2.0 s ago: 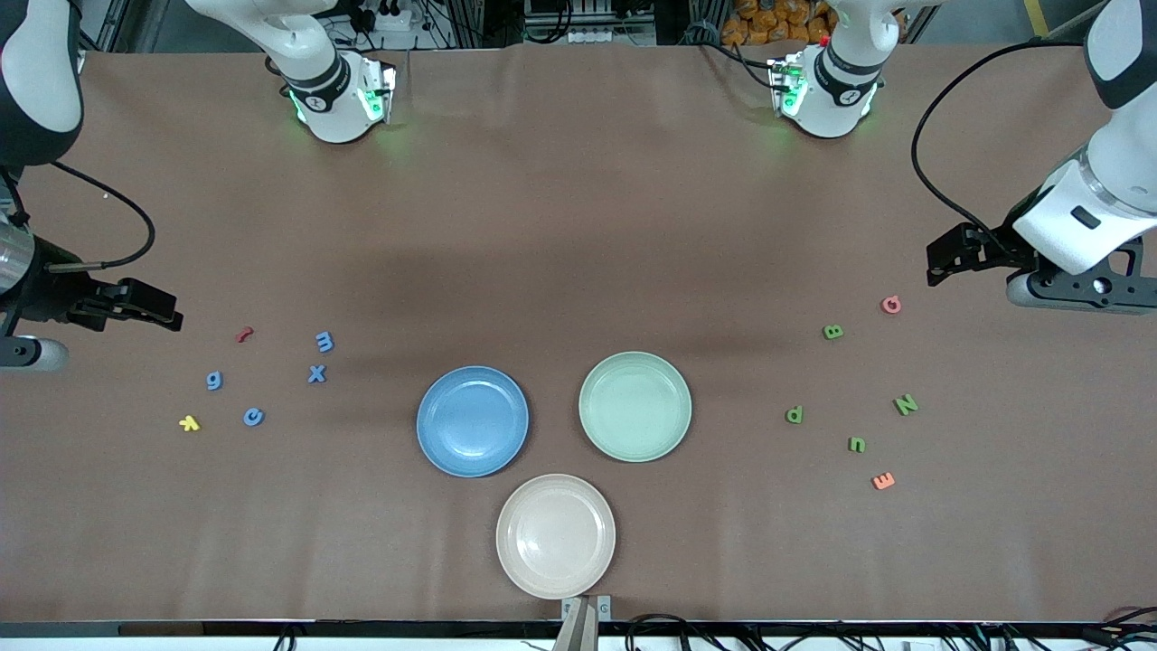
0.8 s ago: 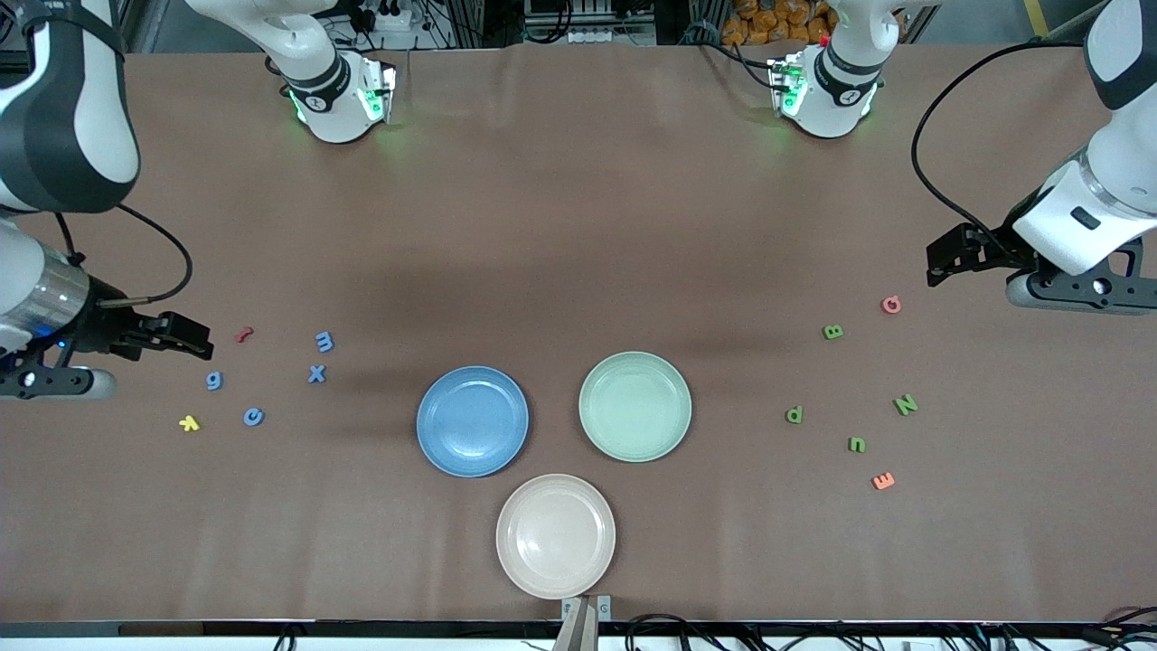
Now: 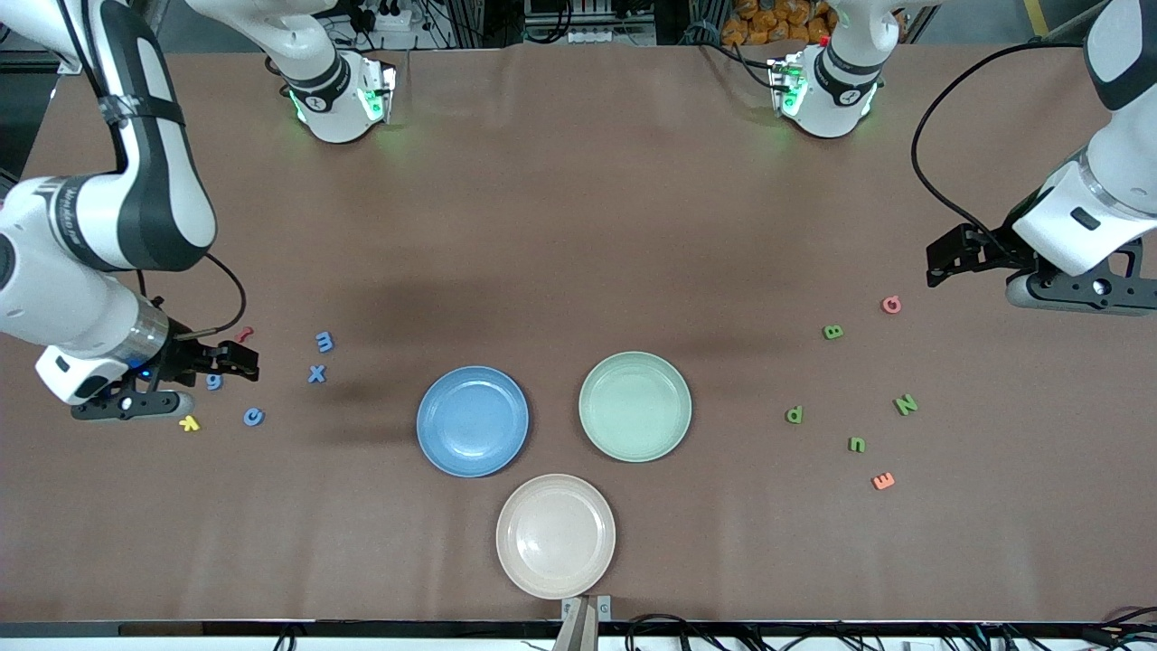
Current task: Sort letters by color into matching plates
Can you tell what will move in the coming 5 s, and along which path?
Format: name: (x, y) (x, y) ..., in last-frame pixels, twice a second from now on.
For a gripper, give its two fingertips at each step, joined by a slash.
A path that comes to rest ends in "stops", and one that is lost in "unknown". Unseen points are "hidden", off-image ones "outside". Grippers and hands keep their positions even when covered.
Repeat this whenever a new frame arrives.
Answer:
robot's left gripper: (932, 283)/(1005, 288) (927, 286)/(999, 292) (911, 300)/(978, 305) (875, 354)/(933, 357) (849, 371)/(903, 374) (839, 382)/(891, 386) (831, 388)/(883, 395) (835, 398)/(886, 401) (860, 414)/(908, 410) (845, 430)/(895, 433) (840, 435)/(889, 442)
robot's right gripper: (197, 380)/(255, 375) (222, 387)/(276, 377) (242, 396)/(293, 379) (253, 384)/(301, 368) (269, 373)/(315, 357) (277, 368)/(322, 352) (289, 360)/(332, 345) (295, 354)/(338, 338) (296, 353)/(337, 338) (301, 352)/(331, 341) (306, 352)/(327, 344)

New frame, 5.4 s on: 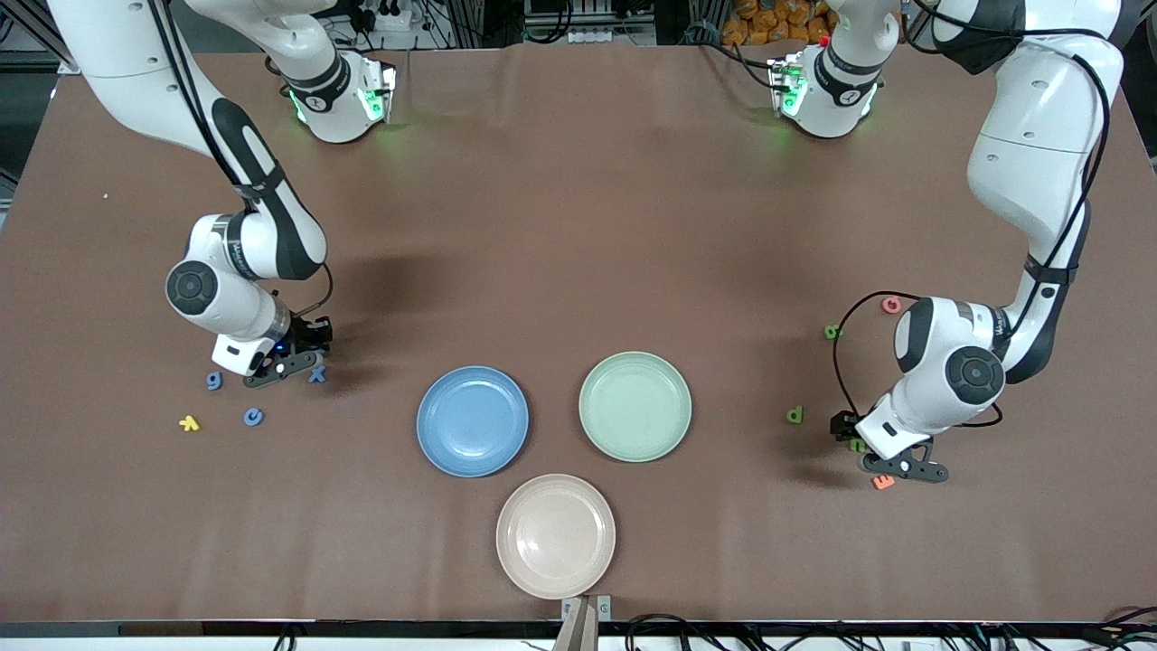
blue letter E: (324, 342) (324, 342) (312, 349) (295, 359) (286, 368) (315, 374) (373, 378) (430, 382) (472, 385) (486, 386) (473, 388)
green letter n: (857, 445) (857, 445) (857, 445) (857, 445) (857, 445) (857, 445) (857, 445) (857, 445) (844, 444) (824, 443) hidden
robot's left gripper: (840, 438)/(884, 445) (851, 444)/(865, 446) (851, 444)/(865, 446) (854, 445)/(868, 447) (853, 445)/(867, 447) (851, 445)/(865, 447) (851, 445)/(865, 447) (851, 445)/(865, 447) (848, 447)/(862, 449) (798, 436)/(812, 436) (741, 419)/(755, 418)
robot's right gripper: (309, 351)/(324, 346) (309, 351)/(322, 346) (307, 356)/(320, 351) (291, 367)/(305, 361) (275, 381)/(289, 375) (293, 386)/(309, 381) (347, 390)/(363, 387) (413, 385)/(429, 384) (452, 393)/(467, 392) (465, 393)/(481, 393) (437, 400)/(481, 398)

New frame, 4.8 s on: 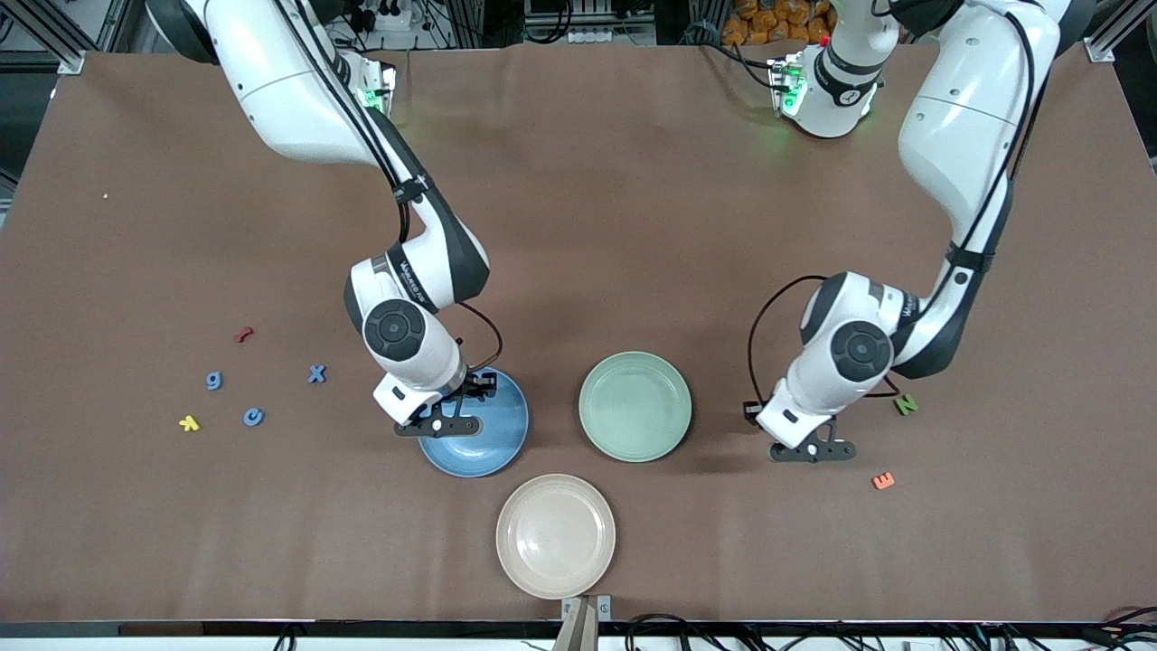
robot's left gripper: (760, 424)/(774, 424) (715, 411)/(729, 409) (671, 402)/(685, 398) (657, 401)/(687, 393) (710, 419)/(759, 410) (771, 427)/(820, 422) (770, 420)/(819, 415) (770, 411)/(819, 415) (773, 412)/(813, 415) (785, 415)/(800, 416) (781, 426)/(796, 426)
robot's right gripper: (450, 397)/(481, 396) (407, 417)/(458, 410) (344, 436)/(395, 420) (281, 427)/(334, 410) (231, 386)/(288, 370) (234, 381)/(289, 365) (234, 385)/(289, 369) (229, 377)/(285, 362) (217, 361)/(274, 346) stops

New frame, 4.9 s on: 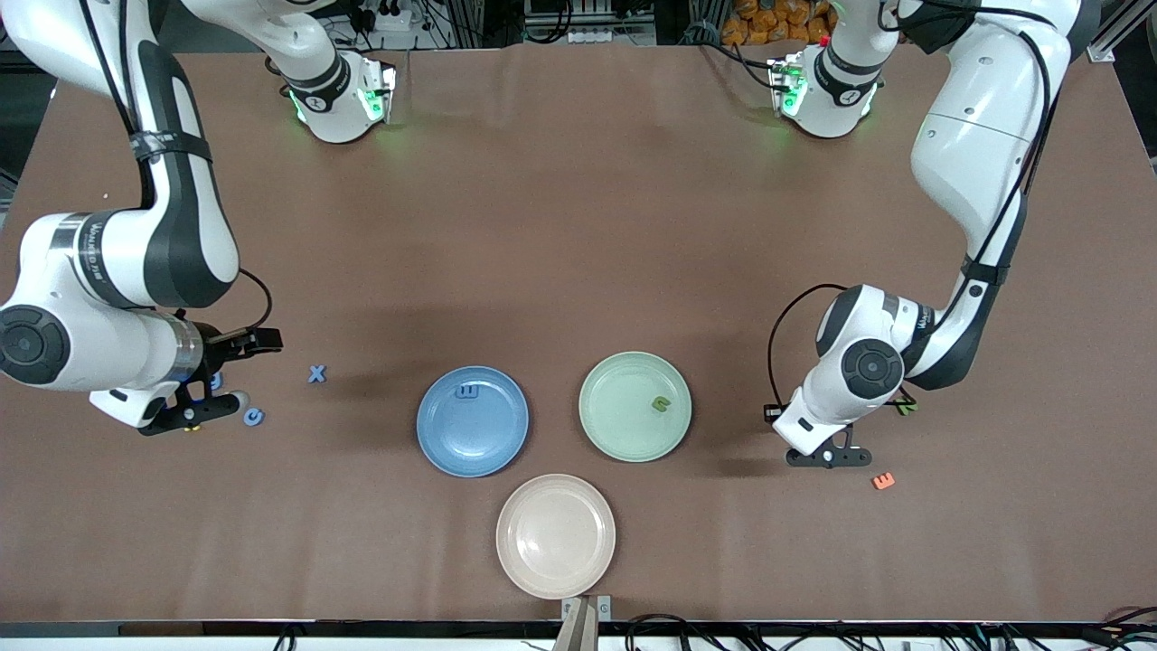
green letter d: hidden hidden hidden hidden hidden hidden hidden (712, 430) (686, 425) (646, 409) (618, 401)
robot's left gripper: (783, 424)/(798, 424) (759, 426)/(774, 424) (732, 420)/(746, 418) (713, 420)/(727, 417) (712, 423)/(726, 419) (710, 425)/(725, 422) (709, 428)/(723, 424) (705, 432)/(719, 429) (678, 429)/(692, 426) (636, 412)/(649, 409) (611, 403)/(625, 400)
robot's right gripper: (220, 361)/(276, 345) (219, 364)/(275, 348) (237, 356)/(288, 344) (272, 352)/(320, 342) (293, 361)/(339, 352) (300, 365)/(343, 356) (302, 371)/(341, 363) (304, 373)/(339, 367) (305, 374)/(333, 369) (308, 375)/(328, 372) (309, 380)/(323, 377)

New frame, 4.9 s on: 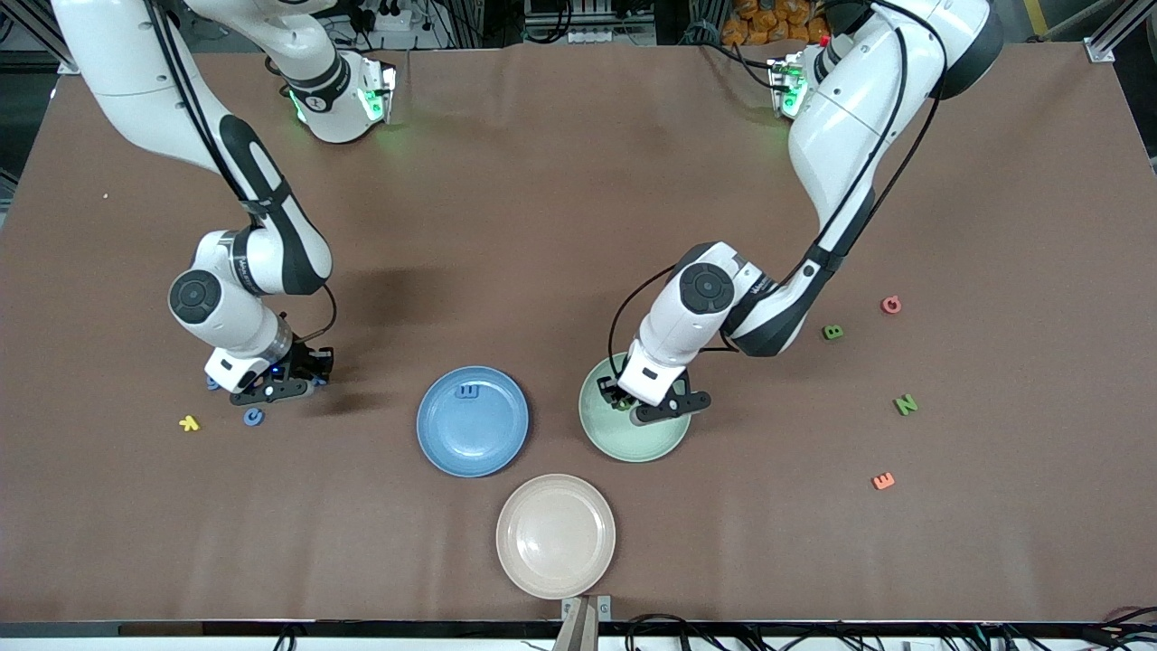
blue letter X: (316, 374) (310, 385) (336, 392) (391, 396) (456, 395) (459, 403) stops
robot's left gripper: (613, 404)/(626, 401) (611, 403)/(624, 400) (611, 403)/(624, 400) (600, 404)/(641, 395) (645, 421)/(692, 414) (716, 415)/(765, 412) (745, 381)/(794, 380) (758, 353)/(807, 351) (798, 354)/(848, 352) (871, 361)/(923, 354) (861, 346)/(914, 338)
robot's right gripper: (310, 378)/(324, 376) (302, 388)/(316, 385) (325, 394)/(340, 390) (381, 403)/(397, 399) (437, 399)/(453, 395) (439, 406)/(474, 399) (383, 432)/(433, 415) (310, 448)/(359, 425) (245, 448)/(295, 424) (188, 445)/(241, 424) (182, 425)/(232, 410)

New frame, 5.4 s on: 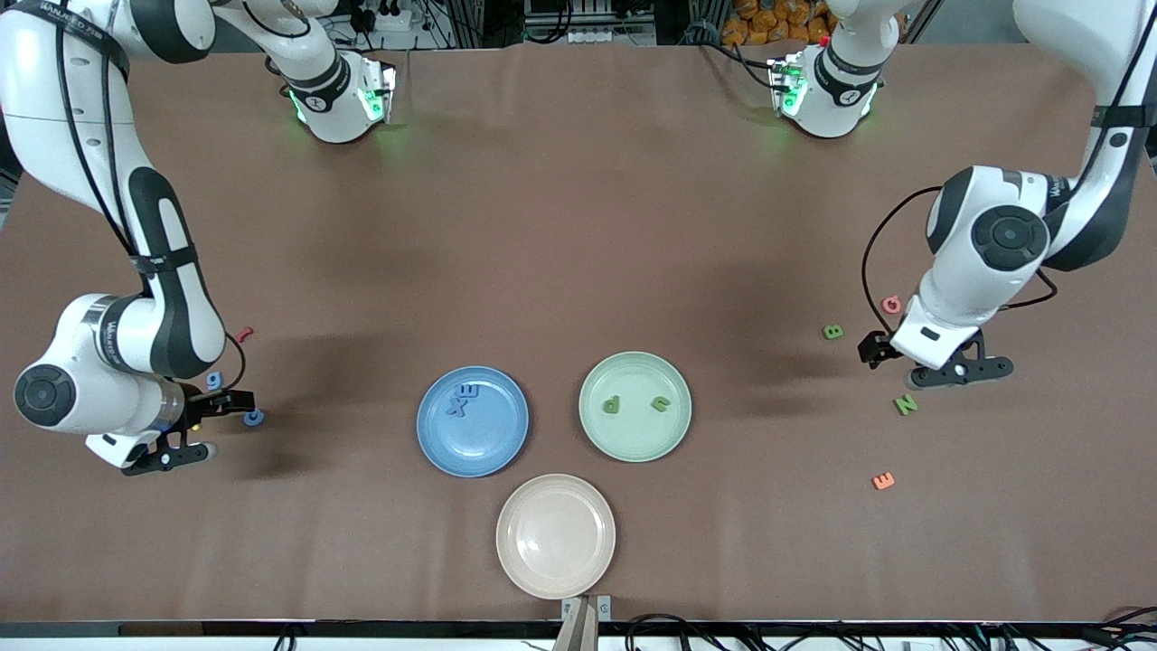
blue letter G: (253, 416) (253, 416) (253, 416) (253, 416) (253, 416) (253, 416) (254, 417) (254, 423) (259, 432) (308, 433) (347, 432)
robot's left gripper: (874, 365)/(930, 357) (885, 357)/(941, 346) (873, 349)/(926, 339) (878, 366)/(927, 351) (883, 390)/(925, 367) (884, 403)/(928, 382) (884, 411)/(926, 390) (889, 416)/(930, 393) (893, 419)/(932, 395) (887, 416)/(927, 394) (880, 414)/(919, 392)
robot's right gripper: (200, 417)/(249, 406) (217, 412)/(265, 404) (228, 410)/(274, 403) (236, 411)/(269, 406) (242, 411)/(266, 408) (245, 412)/(264, 409) (247, 412)/(264, 410) (247, 417)/(264, 415) (244, 427)/(262, 424) (296, 429)/(314, 427) (370, 413)/(388, 413)

